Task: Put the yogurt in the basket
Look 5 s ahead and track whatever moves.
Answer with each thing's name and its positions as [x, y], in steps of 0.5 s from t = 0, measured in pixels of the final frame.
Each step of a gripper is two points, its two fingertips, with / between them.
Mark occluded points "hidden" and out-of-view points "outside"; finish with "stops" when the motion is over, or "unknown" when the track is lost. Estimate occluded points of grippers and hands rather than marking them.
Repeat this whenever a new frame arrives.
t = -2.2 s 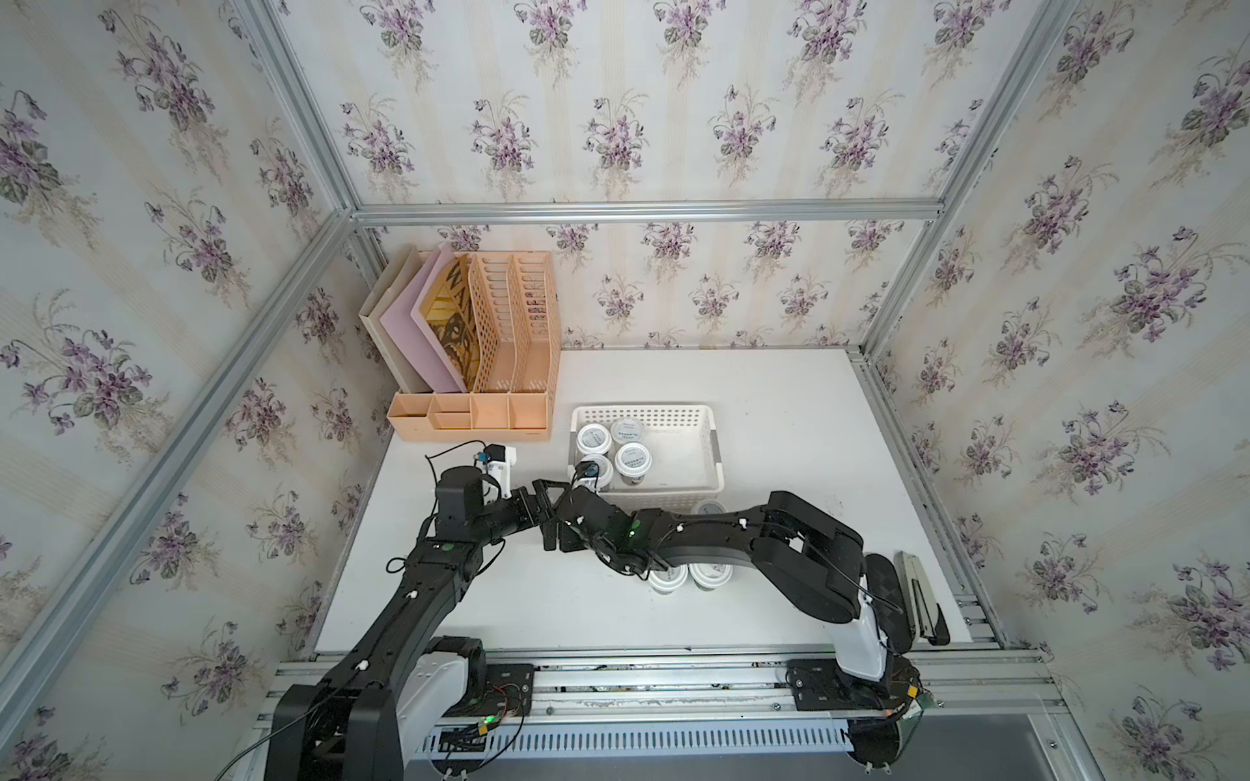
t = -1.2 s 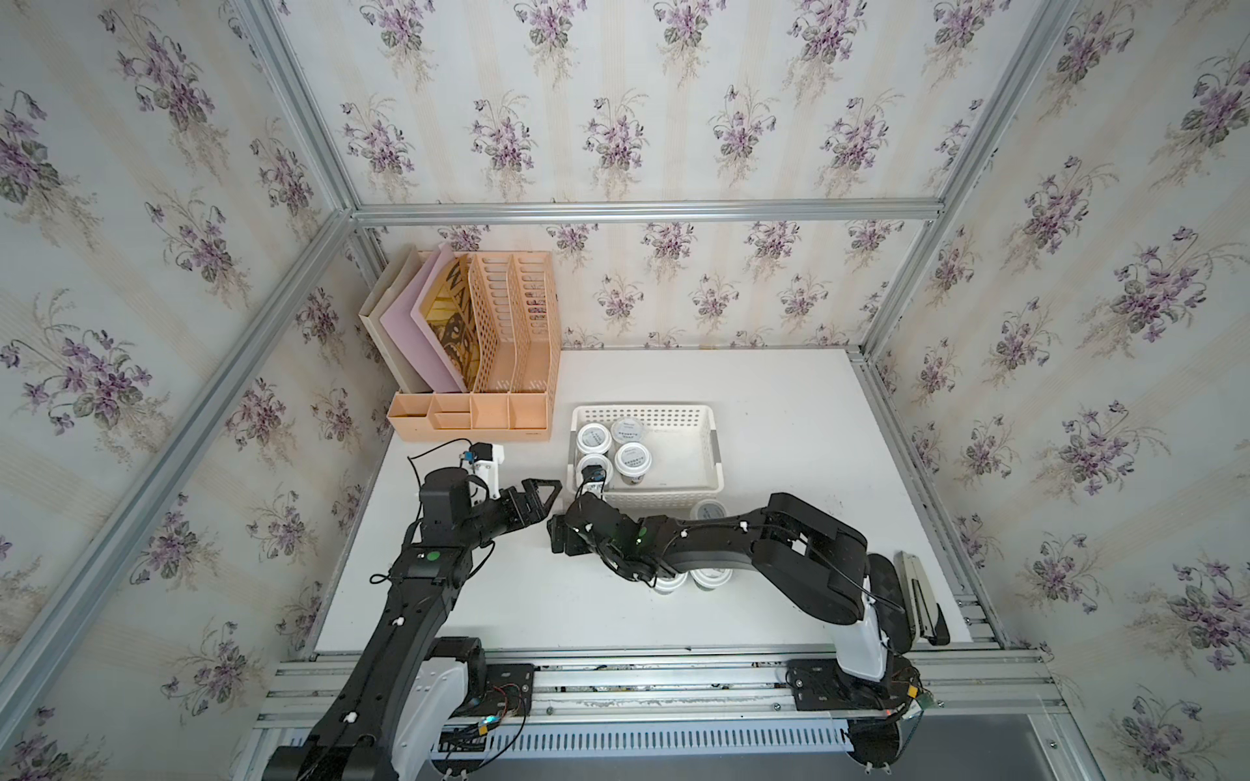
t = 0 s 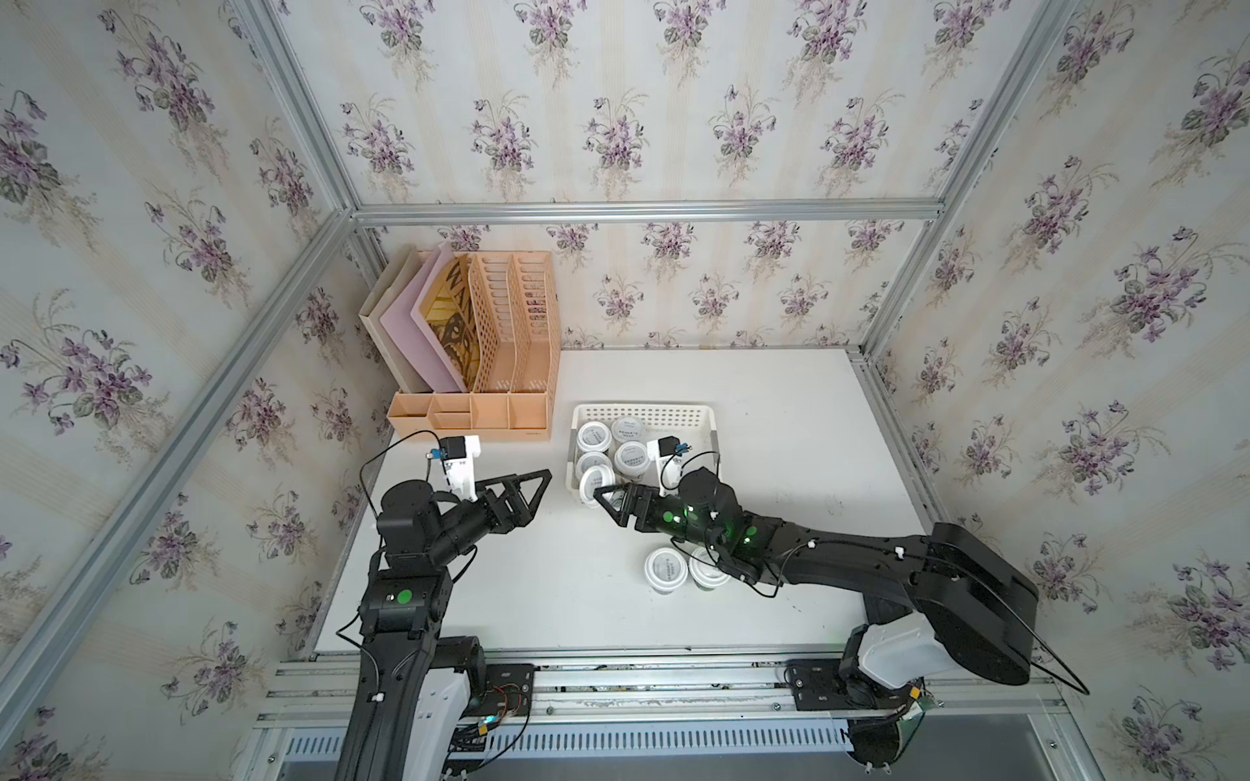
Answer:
white yogurt cup: [598, 486] [621, 469] [630, 456] [638, 452] [642, 449] [647, 447] [648, 444] [644, 443] [639, 456] [639, 467] [639, 468]
robot's left gripper: [519, 478]/[549, 474] [551, 478]/[576, 492] [596, 478]/[628, 505] [622, 451]/[655, 481] [623, 446]/[652, 473] [632, 446]/[657, 470] [635, 447]/[656, 467] [631, 447]/[652, 468] [625, 460]/[646, 482] [625, 475]/[645, 497] [627, 477]/[647, 500]
robot's right gripper: [595, 494]/[621, 497] [625, 474]/[638, 481] [641, 457]/[638, 467] [652, 453]/[639, 464] [658, 452]/[639, 464] [663, 452]/[641, 465] [665, 453]/[640, 467] [669, 459]/[643, 473] [685, 427]/[695, 420] [649, 471]/[688, 443] [624, 481]/[669, 444]

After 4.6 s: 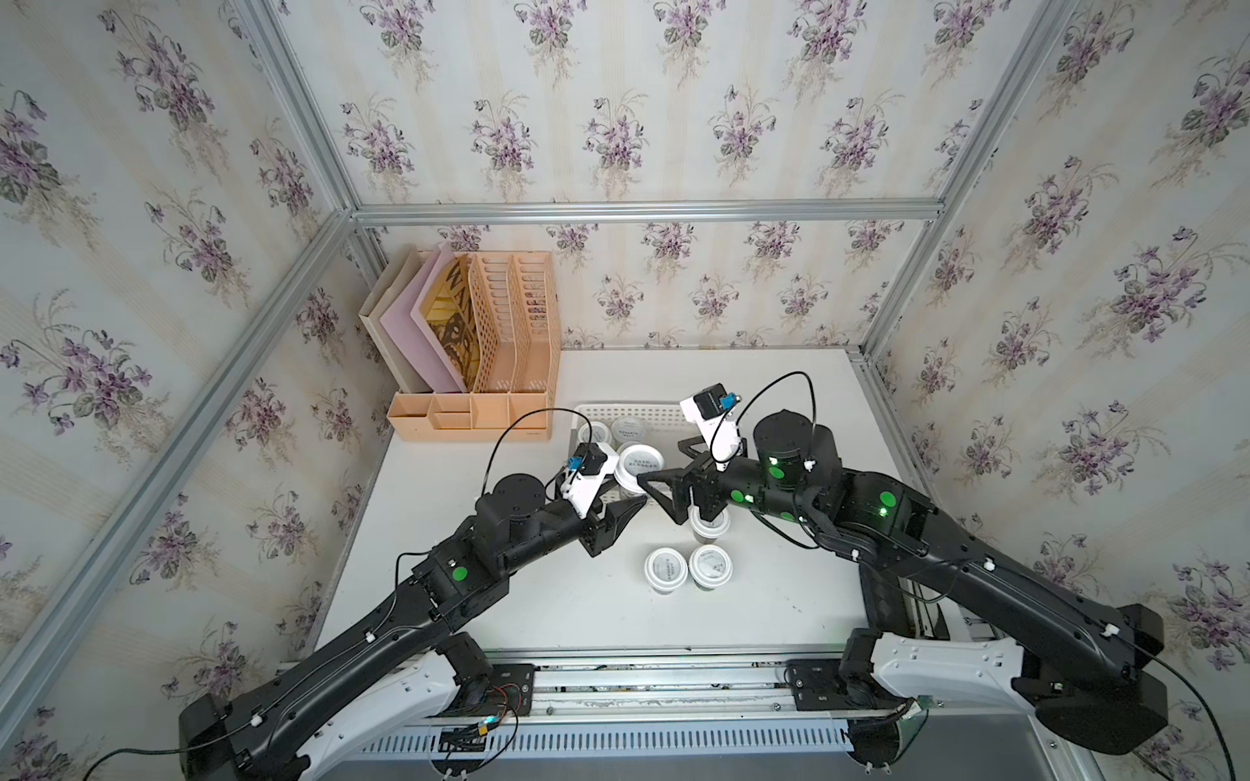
white yogurt cup: [639, 469] [639, 468] [640, 467] [641, 467] [642, 467] [643, 468] [643, 471] [657, 460] [670, 445] [664, 438] [660, 432]
robot's left gripper: [626, 477]/[646, 499] [627, 478]/[647, 500] [628, 476]/[647, 499] [628, 476]/[648, 499] [627, 475]/[648, 499] [628, 475]/[649, 499] [626, 470]/[653, 501] [614, 470]/[651, 513] [584, 480]/[624, 521] stops
robot's right gripper: [640, 477]/[681, 445] [622, 479]/[668, 443] [615, 472]/[658, 439] [617, 466]/[651, 440] [615, 468]/[650, 441] [616, 468]/[651, 442] [618, 470]/[651, 445] [631, 461]/[666, 438] [657, 435]/[691, 420] [647, 427]/[678, 414] [644, 414]/[673, 403]

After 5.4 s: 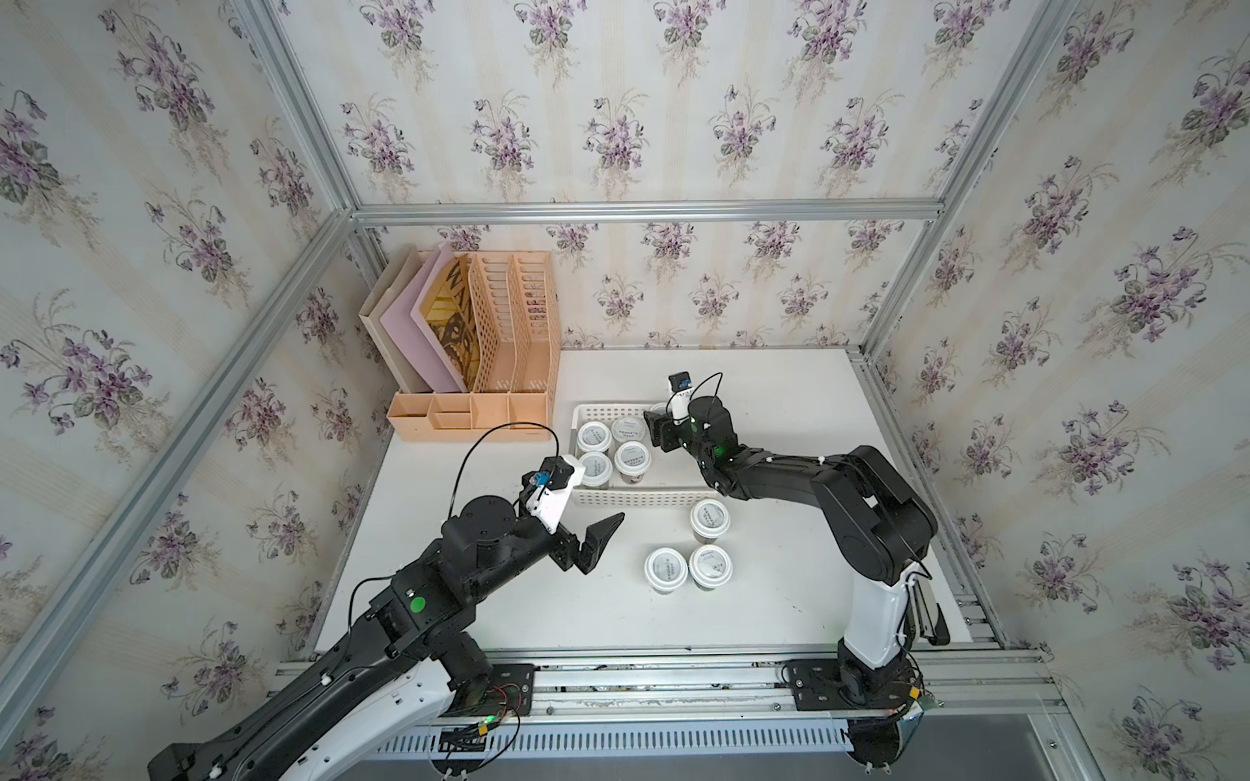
robot's left gripper: [580, 476]/[623, 515] [581, 477]/[624, 516] [582, 477]/[625, 514] [592, 496]/[627, 525] [638, 537]/[667, 566] [652, 540]/[683, 571] [651, 545]/[681, 575] [654, 554]/[683, 584] [652, 556]/[680, 586] [652, 556]/[678, 583] [647, 538]/[673, 566]
robot's right gripper: [646, 413]/[675, 403] [645, 416]/[678, 404] [668, 410]/[698, 400] [703, 447]/[729, 439] [744, 463]/[771, 460] stops

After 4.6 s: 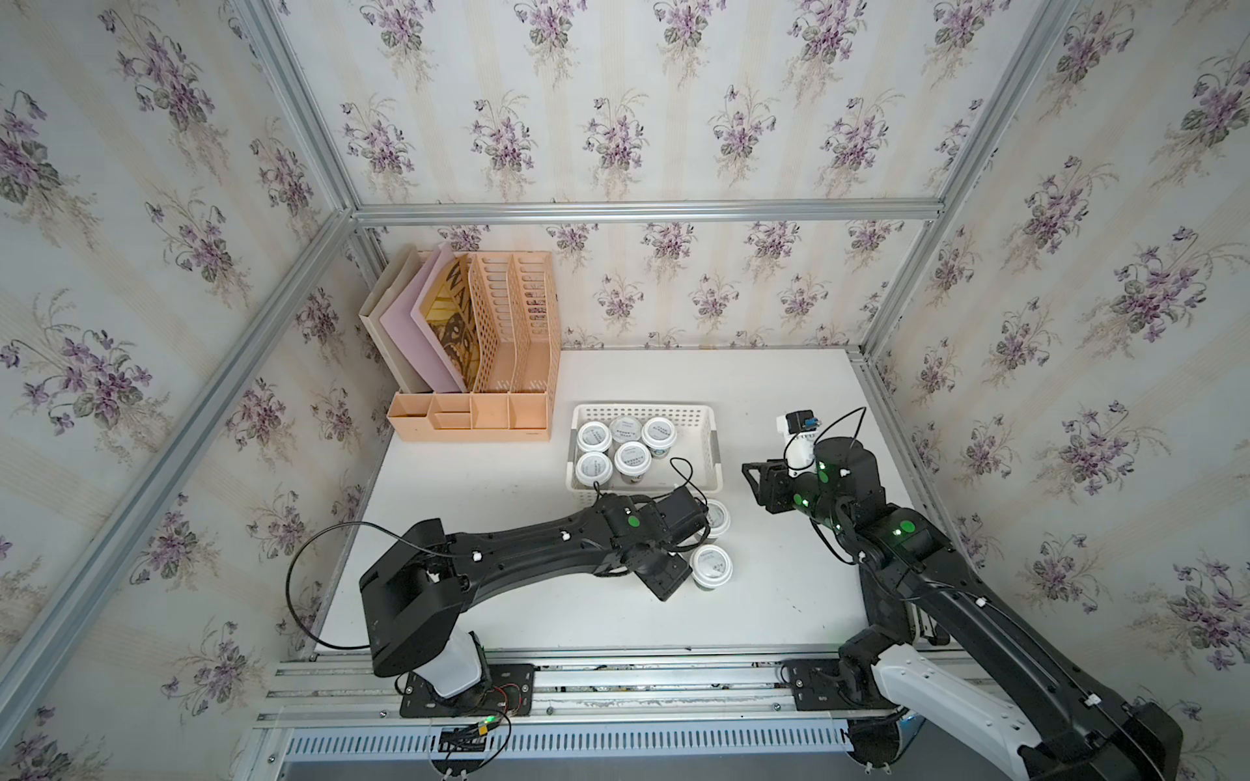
robot's left gripper: [650, 555]/[676, 582] [647, 527]/[674, 555] [669, 457]/[696, 483] [666, 437]/[691, 461] [661, 439]/[686, 461] [657, 448]/[682, 468] [656, 451]/[680, 471] [663, 453]/[687, 473] [661, 453]/[685, 472] stops

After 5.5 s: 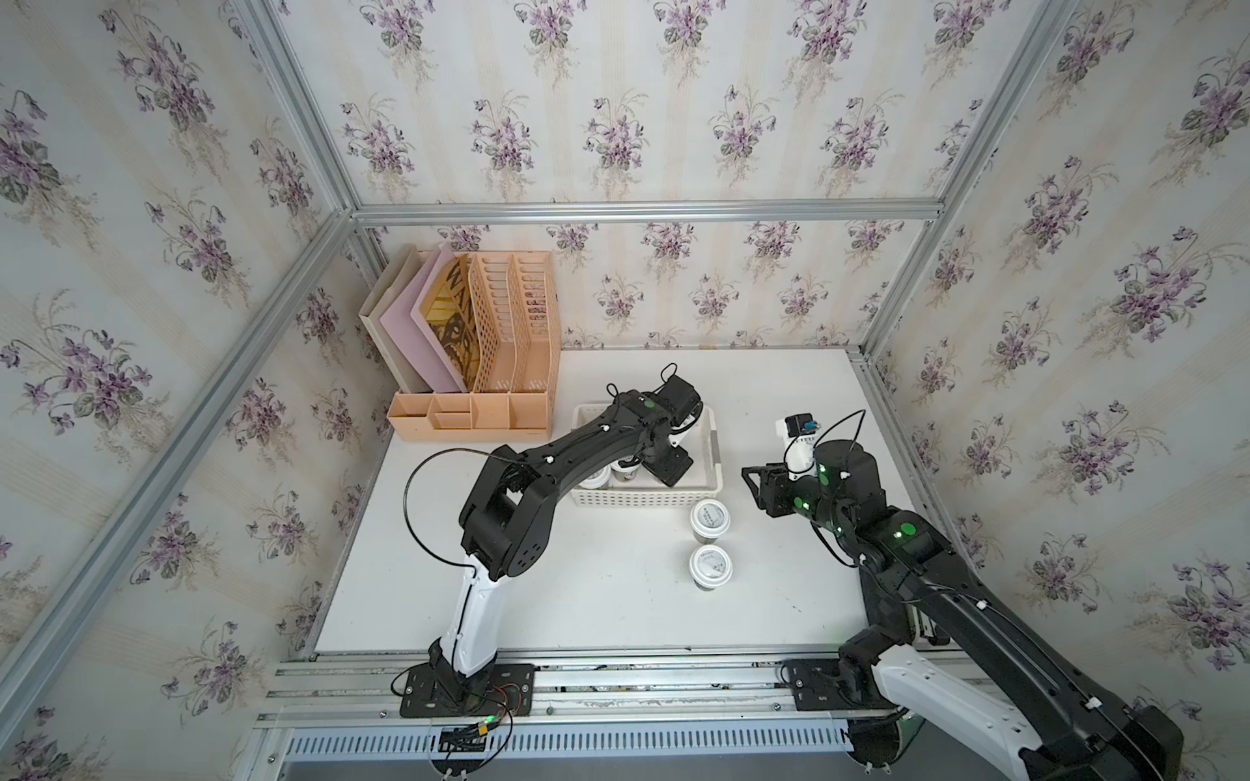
robot's left gripper: [647, 453]/[676, 475] [654, 436]/[686, 461] [635, 423]/[673, 447] [567, 440]/[614, 451] [542, 442]/[590, 447] [537, 445]/[585, 448] stops
robot's right gripper: [743, 471]/[768, 467] [743, 471]/[768, 467] [738, 472]/[764, 468] [713, 464]/[746, 459] [683, 455]/[716, 448] [687, 475]/[723, 466] [685, 512]/[722, 500] stops

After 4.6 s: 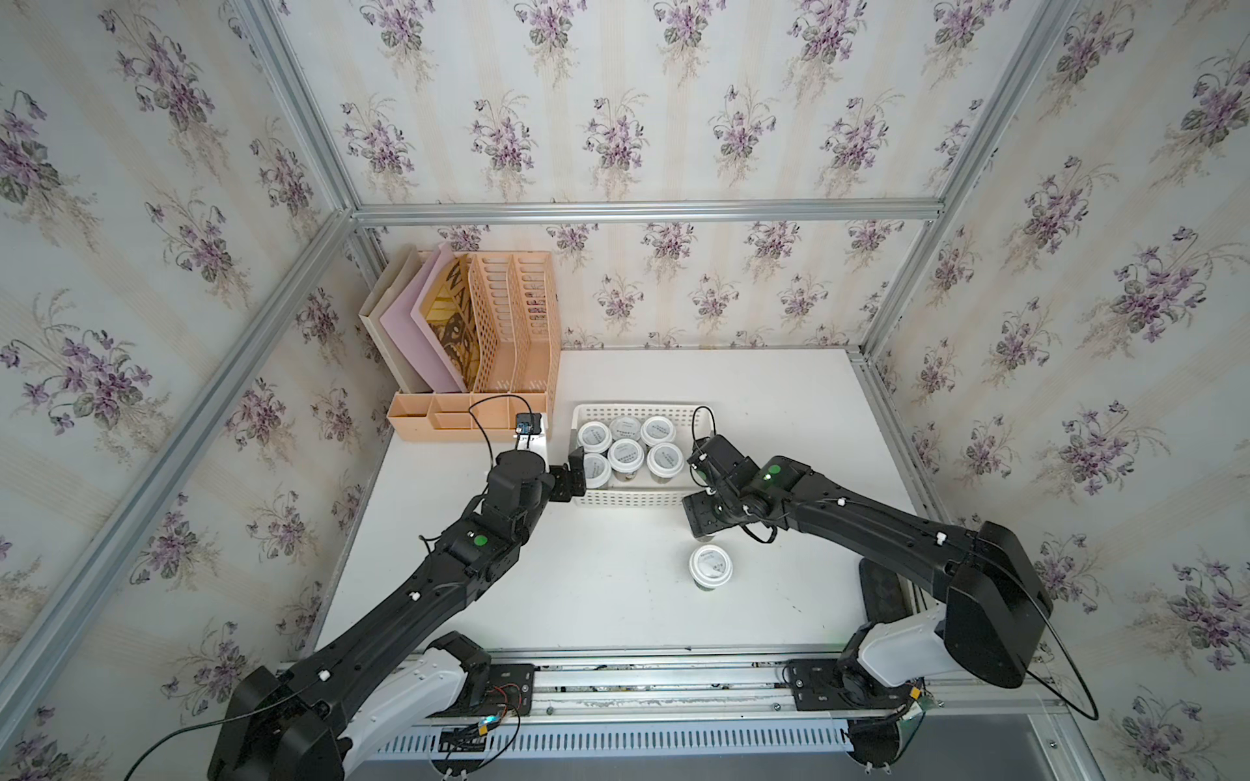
white yogurt cup: [709, 519] [705, 521] [703, 521] [689, 526] [665, 527] [651, 519] [653, 496] [666, 465] [693, 427] stops
robot's right gripper: [691, 517]/[728, 504] [689, 520]/[727, 507] [689, 519]/[724, 507] [680, 522]/[710, 510] [652, 526]/[680, 512] [641, 517]/[669, 502] [638, 498]/[667, 482] [650, 464]/[682, 450] [682, 421]/[714, 412] stops

